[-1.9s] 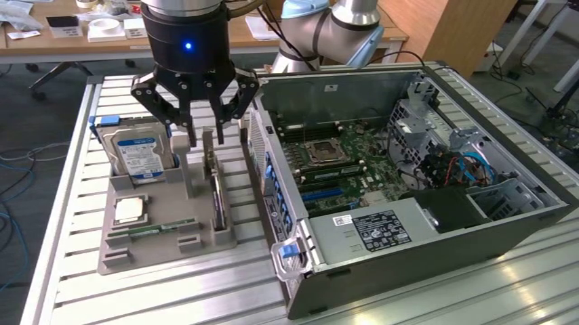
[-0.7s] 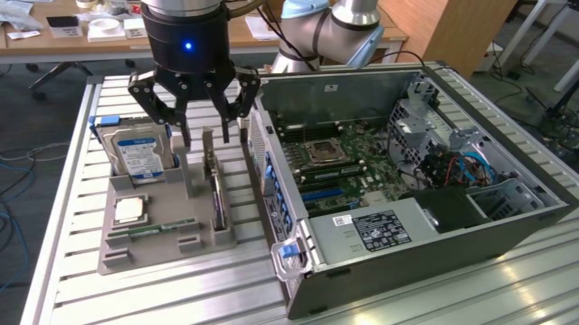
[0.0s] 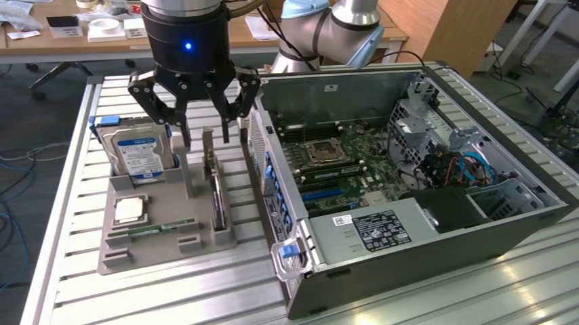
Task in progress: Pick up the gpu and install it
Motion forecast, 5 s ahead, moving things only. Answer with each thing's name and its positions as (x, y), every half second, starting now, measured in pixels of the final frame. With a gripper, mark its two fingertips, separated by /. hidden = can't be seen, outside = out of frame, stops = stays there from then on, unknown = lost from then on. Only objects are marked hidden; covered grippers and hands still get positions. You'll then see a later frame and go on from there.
gripper: (224, 140)/(190, 143) (224, 143)/(190, 147) (225, 146)/(191, 149) (225, 146)/(191, 149) (225, 148)/(191, 151) (225, 149)/(191, 152) (225, 151)/(192, 154) (225, 152)/(192, 155) (225, 156)/(193, 159) stops

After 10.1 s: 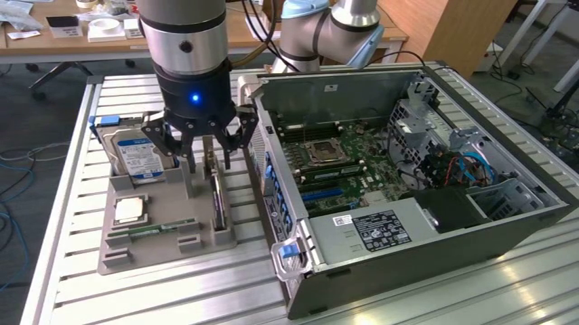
gripper: (226, 166)/(195, 169) (226, 166)/(195, 170) (226, 167)/(195, 170) (226, 168)/(195, 171) (226, 168)/(195, 171) (226, 168)/(195, 171) (226, 169)/(195, 173) (227, 172)/(196, 176) (227, 174)/(196, 177) stops

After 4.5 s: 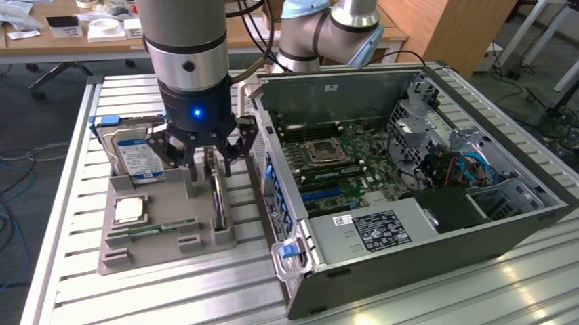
gripper: (227, 174)/(196, 177) (227, 177)/(197, 181) (227, 181)/(197, 184) (227, 182)/(198, 185) (228, 184)/(199, 188) (228, 185)/(199, 189) stops

